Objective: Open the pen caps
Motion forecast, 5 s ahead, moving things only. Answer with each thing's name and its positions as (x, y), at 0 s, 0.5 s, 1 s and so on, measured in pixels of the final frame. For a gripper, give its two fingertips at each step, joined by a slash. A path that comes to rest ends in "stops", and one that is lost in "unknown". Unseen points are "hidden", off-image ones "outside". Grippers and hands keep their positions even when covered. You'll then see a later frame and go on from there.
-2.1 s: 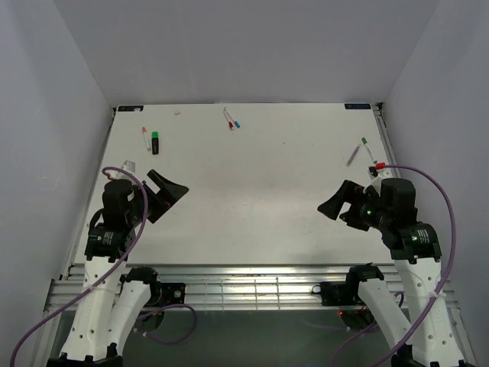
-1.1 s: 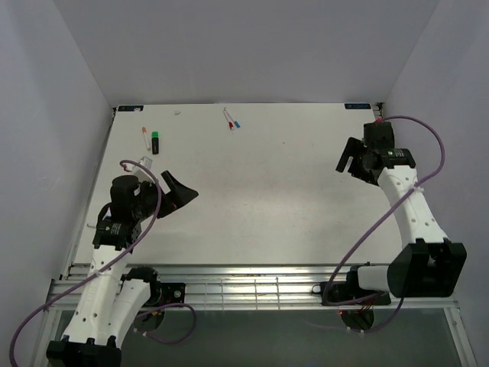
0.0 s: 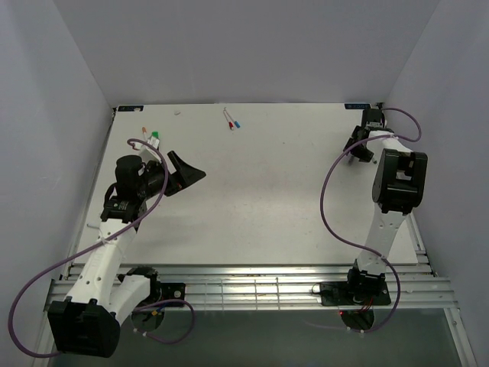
purple pen: (353, 155) (352, 155) (282, 159) (267, 218) (262, 219) (260, 218) (257, 217) (255, 217) (253, 216) (261, 212) (269, 208)
translucent purple pen cap: hidden hidden (279, 149) (259, 206) (254, 206) (252, 206) (250, 205) (249, 205) (247, 202) (236, 200) (225, 198)
robot's left gripper: (189, 180)/(204, 173) (190, 179)/(204, 172) (202, 184)/(213, 178) (236, 199)/(245, 196) (246, 204)/(253, 201) (249, 204)/(253, 201) (250, 205)/(254, 203) (252, 204)/(254, 203) (250, 201)/(252, 200) (237, 166)/(239, 164) (226, 192)/(228, 191)
robot's right gripper: (349, 155)/(360, 160) (351, 157)/(351, 157) (279, 163)/(280, 163) (268, 221)/(268, 221) (261, 221)/(261, 221) (258, 223)/(258, 223) (255, 220)/(256, 220) (253, 220)/(255, 219) (249, 217)/(250, 217) (265, 231)/(266, 231) (269, 212)/(270, 212)

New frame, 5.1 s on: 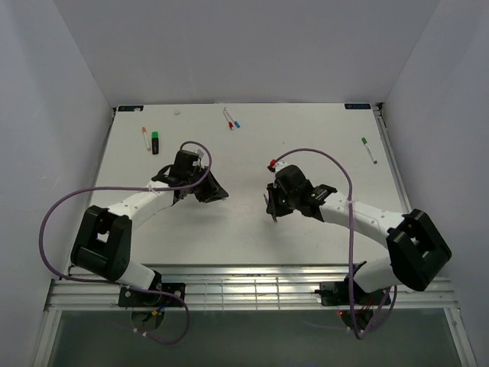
purple pen: (270, 208) (267, 183) (265, 159) (266, 160) stops
translucent purple pen cap: (224, 198) (228, 195) (234, 170) (237, 170) (242, 172) (249, 177) (255, 181) (259, 185) stops
white marker with green end: (369, 151) (369, 151) (369, 151) (369, 151) (369, 151) (369, 151) (369, 151) (369, 151) (369, 151) (356, 149) (287, 152)
green marker cap: (364, 141) (364, 141) (364, 141) (364, 141) (364, 141) (364, 141) hidden hidden hidden hidden (283, 140)
robot's left gripper: (225, 196)/(227, 195) (226, 195)/(229, 194) (234, 170)/(236, 169) (232, 169)/(236, 168) (226, 170)/(237, 167) (220, 174)/(231, 170) (227, 175)/(237, 169) (234, 169)/(242, 164) (234, 169)/(243, 164) (233, 167)/(242, 162) (234, 154)/(243, 149)
robot's right gripper: (268, 210)/(269, 209) (266, 187)/(267, 186) (264, 162)/(265, 162) (264, 163)/(268, 163) (260, 163)/(270, 162) (287, 142)/(301, 142) (351, 140)/(367, 145) (357, 141)/(375, 146) (363, 151)/(376, 155) (364, 155)/(364, 155) (282, 159)/(282, 159)

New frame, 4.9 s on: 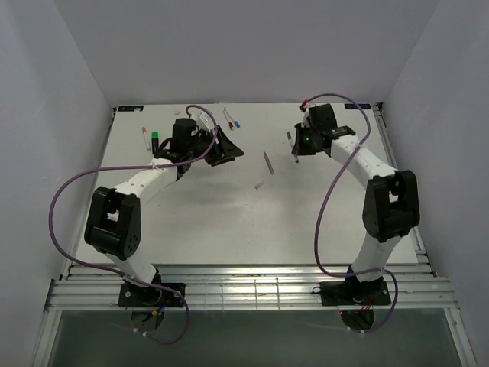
white marker with green end: (293, 148) (252, 177) (249, 172) (248, 172) (247, 173) (246, 175) (247, 181) (244, 182) hidden (259, 201) (259, 204)
green marker cap: (289, 135) (246, 165) hidden hidden hidden hidden hidden hidden hidden (249, 188) (249, 190)
robot's left gripper: (234, 158)/(243, 153) (235, 156)/(244, 150) (241, 162)/(250, 156) (245, 160)/(248, 159) (245, 161)/(248, 160) (242, 161)/(245, 160) (244, 167)/(246, 166) (237, 165)/(239, 163) (227, 157)/(229, 155) (232, 161)/(244, 154) (239, 164)/(252, 159)
robot's right gripper: (296, 152)/(296, 152) (256, 181)/(256, 181) (250, 174)/(250, 174) (248, 174)/(249, 174) (240, 169)/(245, 168) (241, 172)/(243, 171) (245, 178)/(246, 177) (236, 179)/(236, 178) (245, 191)/(246, 190) (256, 197)/(257, 196) (253, 203)/(254, 203)

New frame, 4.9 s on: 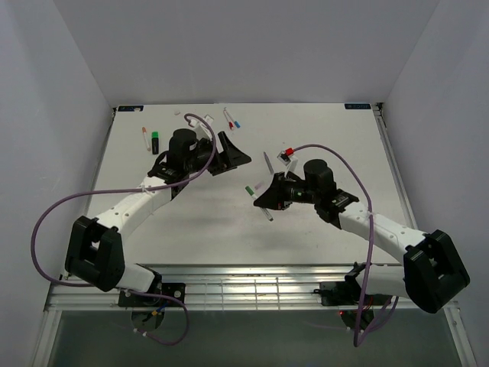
white marker with green end: (259, 203) (260, 205) (260, 196) (256, 190) (254, 186) (254, 184) (241, 192) (270, 192) (277, 175) (282, 160) (279, 160)
green marker cap: (249, 190) (250, 191) (251, 181) (247, 174) (248, 171) (248, 168) hidden hidden hidden hidden (254, 187)
robot's left gripper: (237, 165)/(251, 159) (245, 158)/(255, 158) (247, 167)/(253, 167) (249, 168)/(253, 166) (252, 170)/(254, 168) (253, 169)/(253, 169) (248, 150)/(248, 149) (245, 159)/(246, 159) (250, 186)/(250, 186) stops
robot's right gripper: (254, 202)/(255, 202) (255, 204)/(256, 203) (254, 194)/(254, 193) (249, 187)/(250, 186) (248, 182)/(248, 182) (249, 181)/(249, 181) (235, 187)/(237, 186) (280, 181)/(282, 181) (286, 163)/(288, 163) (279, 157)/(280, 157) (276, 157)/(278, 157)

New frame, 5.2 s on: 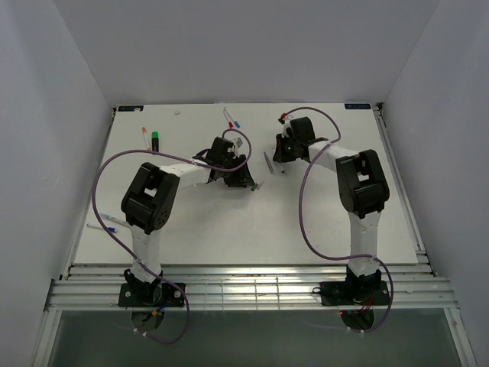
thin white pen with red tip: (228, 120) hidden (228, 120) hidden hidden hidden hidden hidden hidden hidden (215, 127)
robot's left gripper: (246, 185)/(254, 184) (232, 144)/(246, 139) (218, 133)/(230, 129) (219, 125)/(232, 122) (221, 125)/(234, 123) (222, 125)/(234, 124) (221, 124)/(233, 125) (220, 125)/(230, 124) (219, 125)/(227, 124) (219, 125)/(223, 125) (215, 126)/(217, 126)
robot's right gripper: (275, 159)/(276, 158) (271, 160)/(278, 158) (277, 154)/(287, 153) (281, 161)/(292, 160) stops

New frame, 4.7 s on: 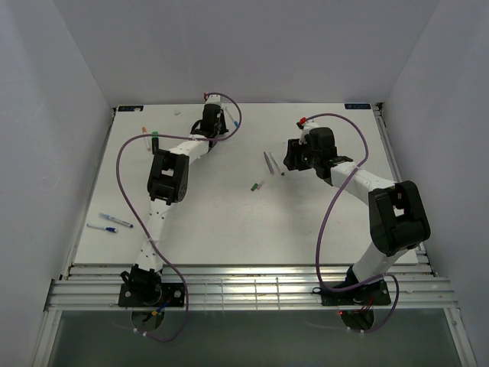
thin white pen with red tip: hidden (215, 127) (225, 147) (231, 175) (233, 177) (234, 180) (232, 179) (233, 179) (235, 182) (232, 166) (240, 160)
red pen cap: hidden hidden (220, 155) (223, 185) (225, 187) (226, 191) (227, 191) (226, 193) (228, 196) (231, 183) (240, 198)
robot's left gripper: (219, 125)/(221, 125) (209, 133)/(211, 133) (220, 154)/(221, 154) (224, 184)/(225, 184) (225, 185)/(226, 185) (227, 189)/(228, 189) (227, 190)/(231, 191) (230, 192)/(230, 192) (232, 196)/(233, 197) (234, 197)/(234, 197) (240, 190)/(242, 191)
robot's right gripper: (285, 161)/(295, 159) (284, 162)/(294, 160) (260, 179)/(268, 177) (237, 186)/(242, 185) (233, 181)/(236, 181) (229, 176)/(230, 177) (226, 177)/(226, 177) (226, 177)/(226, 177) (229, 180)/(229, 180) (230, 178)/(230, 177) (231, 154)/(231, 154)

